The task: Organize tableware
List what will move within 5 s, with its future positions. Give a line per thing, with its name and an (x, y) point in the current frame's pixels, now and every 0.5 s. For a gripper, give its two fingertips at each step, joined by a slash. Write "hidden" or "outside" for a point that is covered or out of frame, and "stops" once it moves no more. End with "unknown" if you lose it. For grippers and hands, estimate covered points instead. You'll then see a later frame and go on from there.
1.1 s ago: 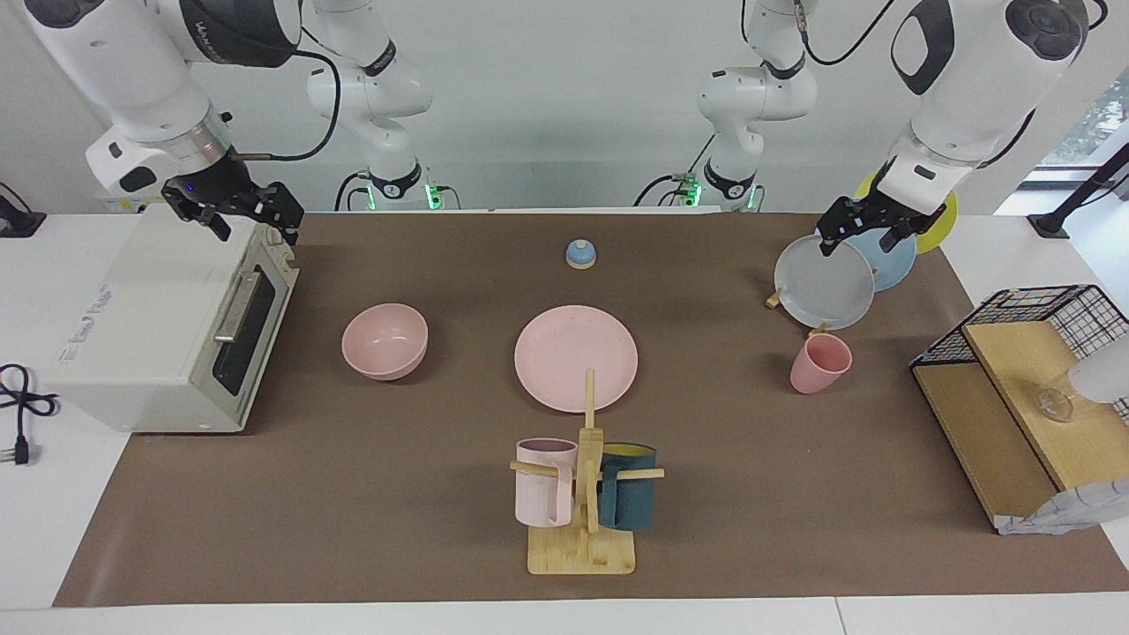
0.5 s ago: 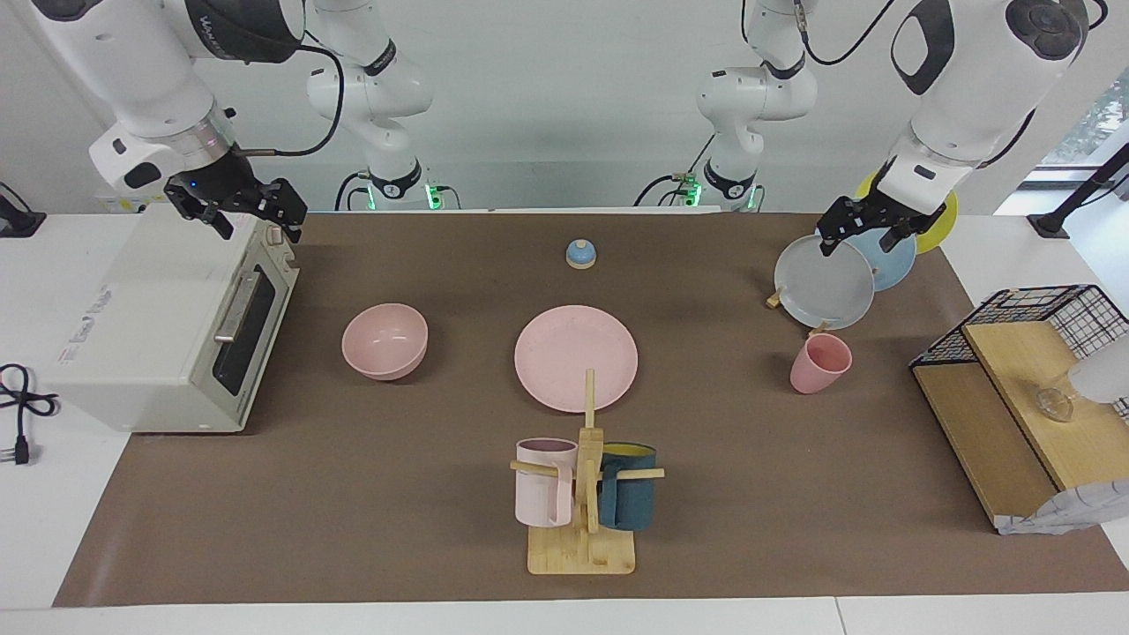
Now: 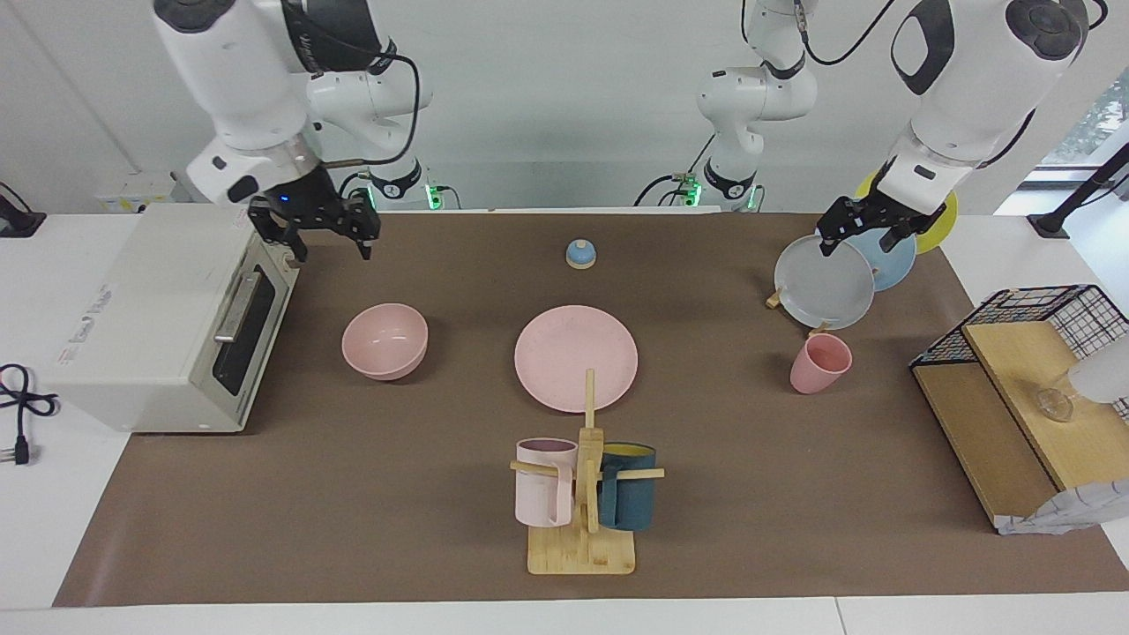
pink bowl: (385, 340) (385, 340) (385, 340) (385, 340) (392, 336) (429, 314) (553, 302) (575, 318) (575, 327) stops
robot's left gripper: (829, 252)/(884, 248) (829, 252)/(884, 248) (829, 252)/(884, 248) (828, 252)/(883, 248) (828, 252)/(884, 248) (831, 255)/(886, 251) (817, 333)/(869, 328) (797, 371)/(844, 365) (793, 369)/(839, 363) (798, 370)/(820, 367) (810, 367)/(812, 367)
robot's right gripper: (305, 257)/(364, 255) (387, 336)/(436, 332) (404, 335)/(446, 333) (415, 334)/(436, 332) (427, 332)/(429, 332) (469, 306)/(471, 306) (598, 295)/(600, 296) (616, 322)/(618, 323) (613, 331)/(615, 331) (600, 325)/(621, 328) (520, 309)/(562, 315)

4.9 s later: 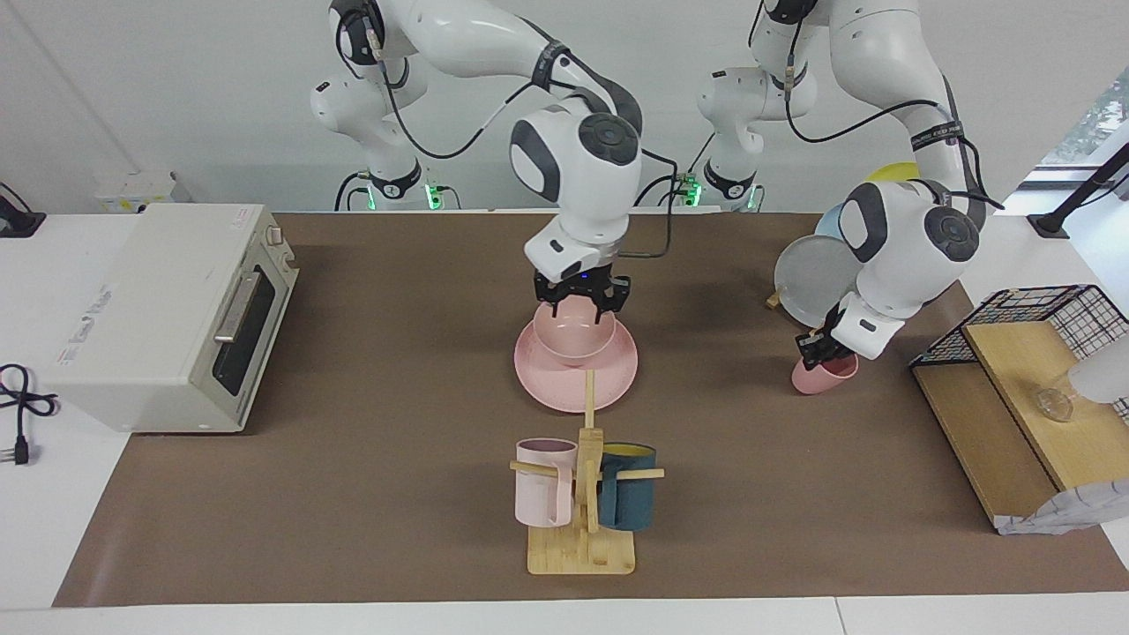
pink handleless cup: (824, 367) (811, 334) (674, 293) (603, 308) (583, 321) stops
robot's left gripper: (809, 368)/(812, 368) (801, 329)/(803, 328) (648, 292)/(651, 291) (576, 309)/(578, 308) (562, 326)/(564, 325) (560, 334)/(563, 333) (562, 339)/(566, 337) (549, 345)/(587, 328) (594, 318)/(640, 298) (621, 317)/(669, 299) (815, 276)/(871, 271)
robot's right gripper: (553, 314)/(592, 320) (378, 284)/(431, 292) (283, 256)/(345, 259) (259, 251)/(319, 251) (248, 254)/(308, 256) (229, 248)/(290, 251) (225, 247)/(285, 251) (225, 247)/(285, 251) (223, 247)/(283, 251) stops

